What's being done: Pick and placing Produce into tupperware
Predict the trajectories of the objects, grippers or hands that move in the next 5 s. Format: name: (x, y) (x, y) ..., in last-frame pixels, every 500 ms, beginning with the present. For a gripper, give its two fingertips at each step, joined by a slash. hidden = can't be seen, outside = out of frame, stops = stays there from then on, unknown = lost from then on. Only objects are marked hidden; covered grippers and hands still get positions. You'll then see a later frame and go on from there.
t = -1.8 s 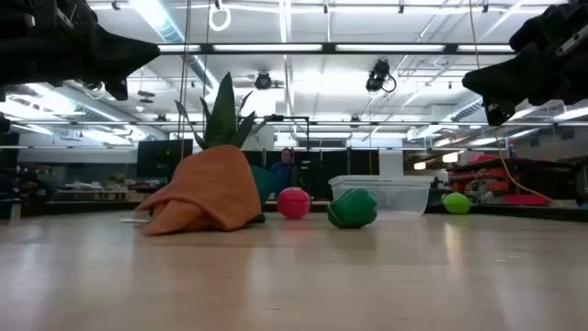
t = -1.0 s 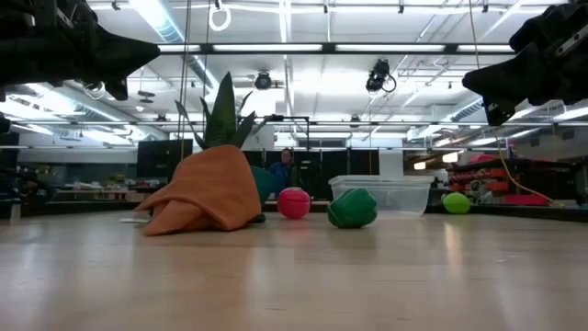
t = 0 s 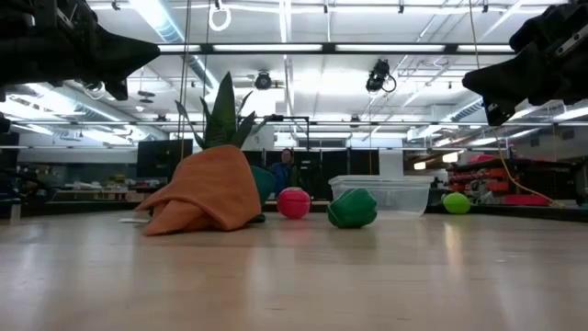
robot's left gripper: (161, 53)/(159, 50) (161, 53)/(159, 50) (161, 53)/(159, 50) (161, 53)/(159, 50) (161, 53)/(159, 50) (161, 53)/(159, 50) (161, 53)/(159, 50) (161, 52)/(159, 49) (158, 31)/(157, 29) (158, 35)/(158, 32) (168, 36)/(168, 33)
robot's right gripper: (465, 82)/(465, 82) (465, 82)/(465, 82) (465, 82)/(465, 82) (465, 82)/(465, 82) (465, 82)/(465, 82) (465, 82)/(465, 82) (465, 82)/(465, 82) (465, 82)/(465, 82) (463, 72)/(463, 72) (450, 75)/(450, 75) (454, 56)/(454, 56)

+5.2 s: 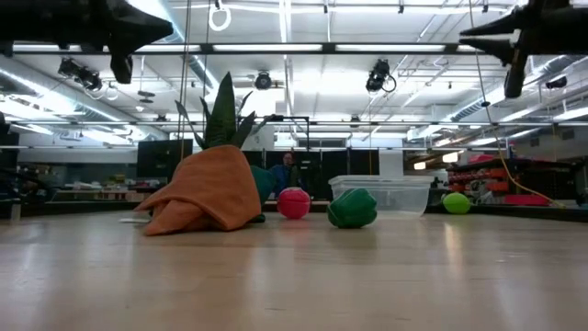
robot's left gripper: (176, 31)/(176, 27) (203, 16)/(203, 14) outside outside outside outside outside outside outside outside outside
robot's right gripper: (461, 35)/(461, 35) (493, 9)/(493, 9) (494, 37)/(495, 41) (486, 50)/(486, 54) (485, 50)/(487, 56) (477, 65)/(481, 70) (469, 71)/(472, 77) stops

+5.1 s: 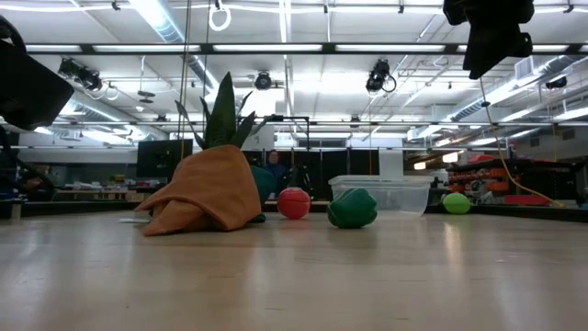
green toy lime: hidden hidden hidden (1, 213) (184, 126) (324, 80) (365, 53) (398, 60) (409, 86) (387, 129) (368, 166)
robot's left gripper: outside outside outside outside (194, 161)/(221, 143) (329, 103)/(354, 83) (370, 66)/(390, 45) (396, 76)/(415, 59) (408, 90)/(431, 82) (381, 141)/(403, 137) (367, 177)/(389, 176)
robot's right gripper: (466, 71)/(470, 77) (465, 72)/(468, 78) (465, 72)/(468, 78) (465, 72)/(468, 78) (467, 71)/(471, 77) (498, 54)/(500, 62) (514, 31)/(515, 42) (529, 22)/(528, 33) (544, 13)/(541, 26) stops

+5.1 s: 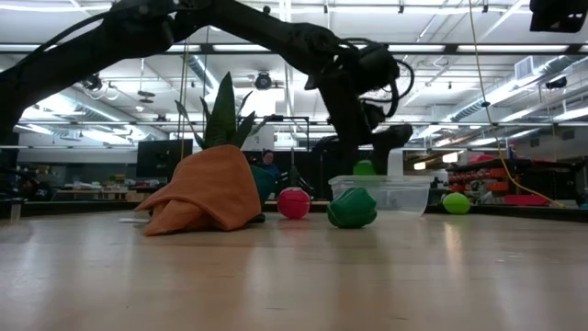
green toy lime: (365, 173) (364, 193) (362, 199) (354, 202) (348, 202) (344, 202) stops
clear plastic container: (381, 197) (363, 196) stops
robot's left gripper: (362, 184)/(384, 184) (358, 194)/(382, 195) (362, 192)/(386, 192) (371, 181)/(395, 179) (377, 142)/(400, 137) (408, 75)/(432, 61) outside (348, 9)/outside outside outside (129, 26)/(156, 17)
robot's right gripper: (539, 13)/(536, 26) (535, 14)/(533, 26) (534, 14)/(532, 27) (534, 15)/(532, 27) (530, 18)/(528, 30) (526, 19)/(525, 29) (527, 26)/(526, 35) (523, 27)/(522, 36) (521, 28)/(519, 36) (518, 24)/(517, 33) (515, 24)/(514, 33)

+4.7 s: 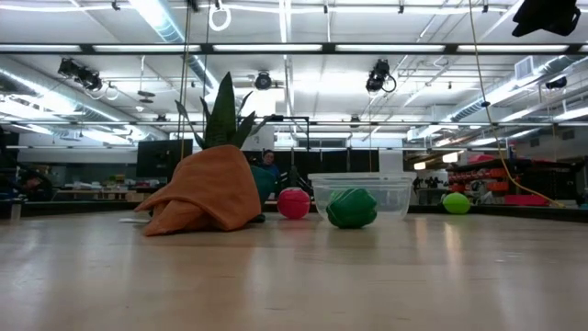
robot's left gripper: (187, 13)/(219, 1) (135, 42)/(159, 34) (171, 101)/(191, 94) (186, 146)/(205, 138) (184, 158)/(206, 150) (183, 185)/(217, 176) (178, 196)/(218, 189) (182, 199)/(220, 194) (185, 198)/(213, 195) (192, 196)/(209, 194) (192, 195)/(209, 193)
robot's right gripper: (517, 23)/(516, 32) (512, 27)/(511, 36) (505, 30)/(506, 38) stops

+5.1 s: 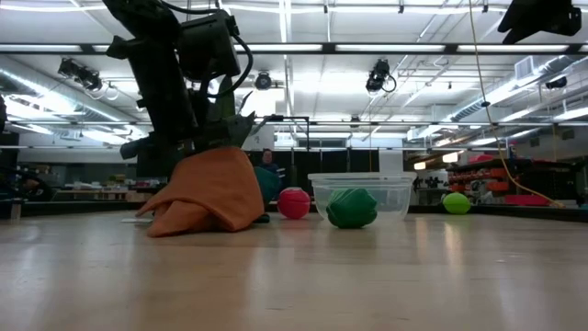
yellow toy lemon: hidden hidden hidden hidden hidden hidden hidden (222, 155) (274, 88) (319, 50) (346, 43)
robot's left gripper: (191, 195)/(211, 193) (186, 193)/(221, 189) (194, 200)/(227, 197) (192, 206)/(224, 204) (197, 206)/(222, 205) (197, 205)/(220, 205) (199, 190)/(221, 188) (220, 157)/(241, 152) (270, 99)/(291, 81) (315, 62)/(334, 36) (350, 70)/(369, 45)

